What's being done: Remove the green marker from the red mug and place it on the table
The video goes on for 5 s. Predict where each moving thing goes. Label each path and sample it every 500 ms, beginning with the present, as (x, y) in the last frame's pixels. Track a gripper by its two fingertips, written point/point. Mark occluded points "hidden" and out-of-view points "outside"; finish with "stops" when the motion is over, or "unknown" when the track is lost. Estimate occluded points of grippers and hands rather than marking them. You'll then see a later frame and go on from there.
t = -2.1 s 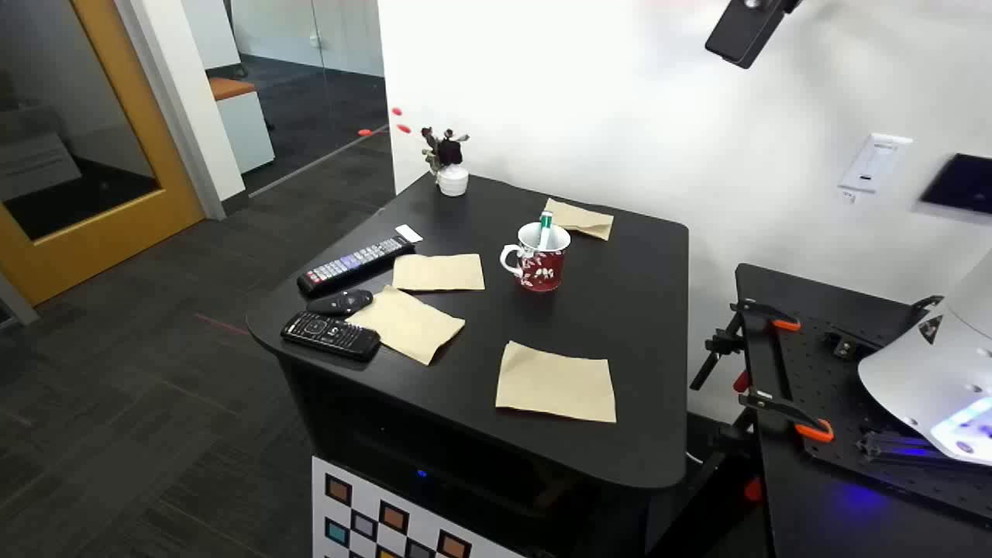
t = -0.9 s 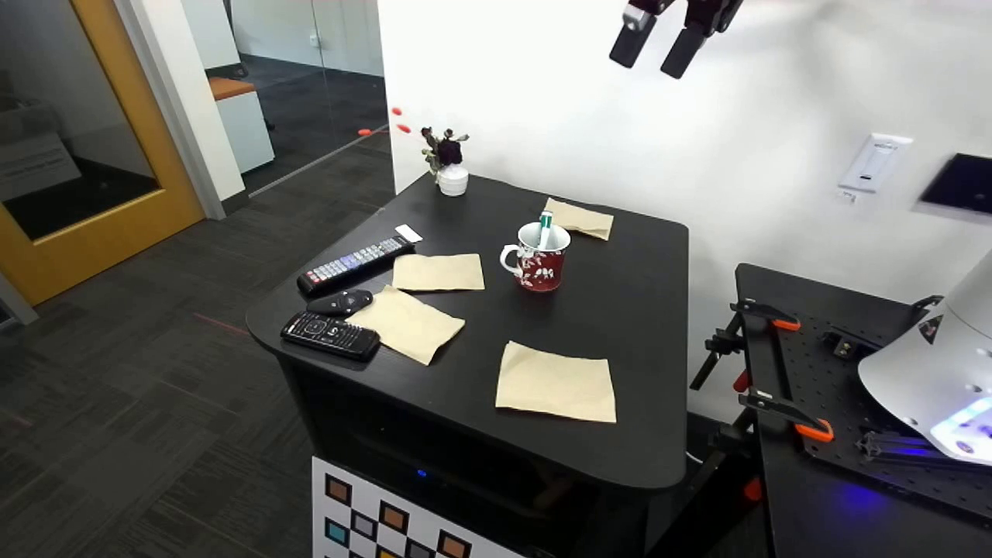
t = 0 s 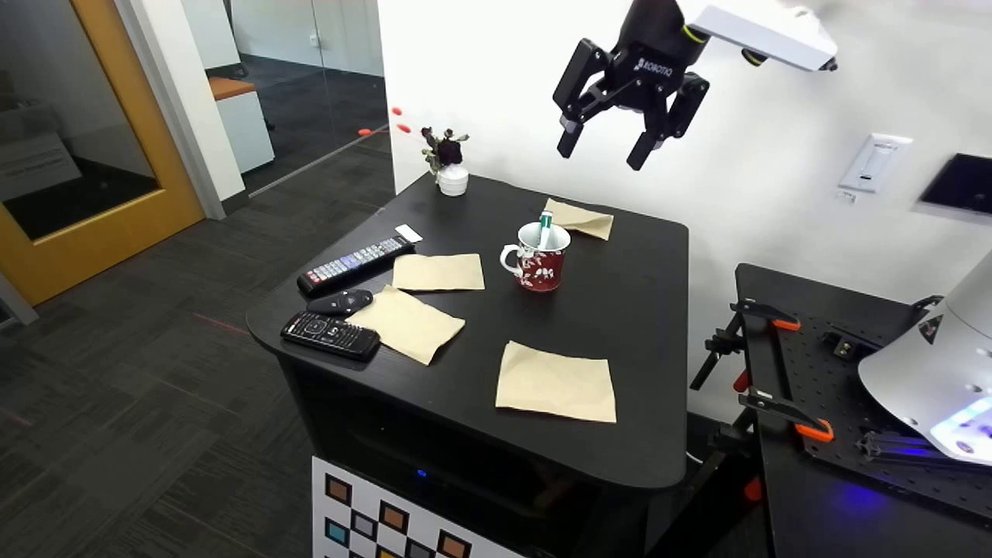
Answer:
gripper: (627, 163)/(564, 151) (628, 176)/(566, 163) (620, 176)/(563, 166) (601, 177)/(547, 168) (600, 179)/(547, 171) (597, 194)/(544, 187) (581, 205)/(531, 198) (573, 217)/(525, 209) (555, 225)/(531, 221) (550, 229)/(529, 226) (551, 233)/(529, 230)

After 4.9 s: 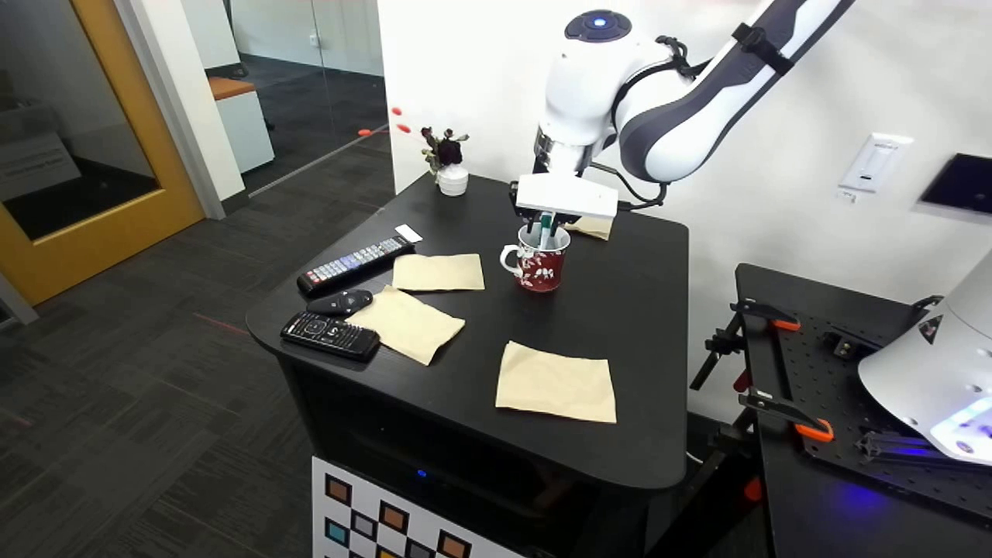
green marker: (543, 245) (543, 245) (543, 245) (537, 245) (535, 240) (538, 217) (546, 200) (554, 220) (562, 240) (569, 257) (569, 263)
gripper: (551, 231)/(529, 228) (551, 235)/(530, 232) (552, 234)/(530, 231) (543, 233)/(533, 232) (541, 228)/(531, 227) (544, 204)/(533, 203) (554, 181)/(543, 179) (554, 181)/(543, 179) (558, 207)/(548, 208) (563, 231)/(555, 237) (560, 239)/(555, 247)

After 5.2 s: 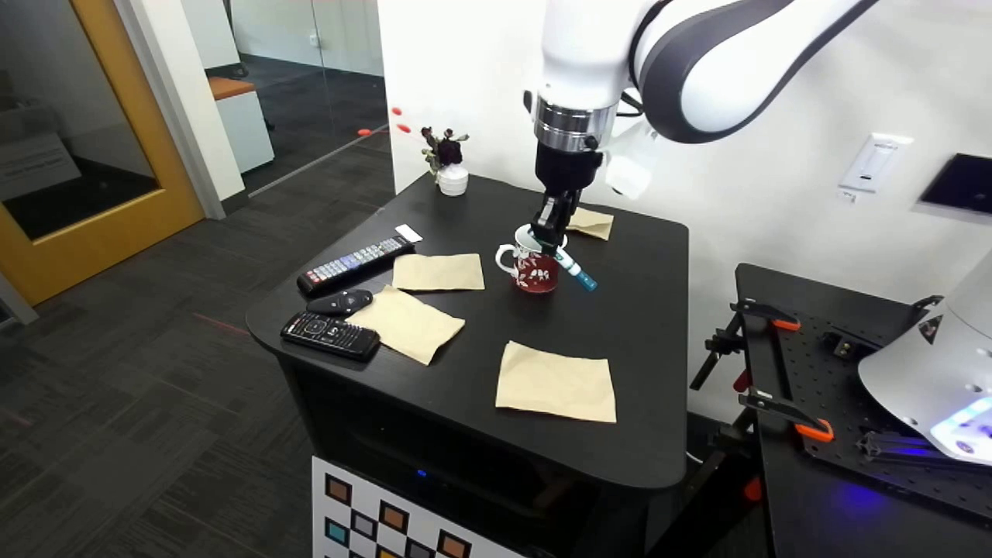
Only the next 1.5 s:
green marker: (569, 265) (550, 284) (537, 306) (530, 315)
gripper: (553, 244)/(548, 252) (535, 265)/(530, 273) (521, 290)/(517, 298) (515, 293)/(507, 309)

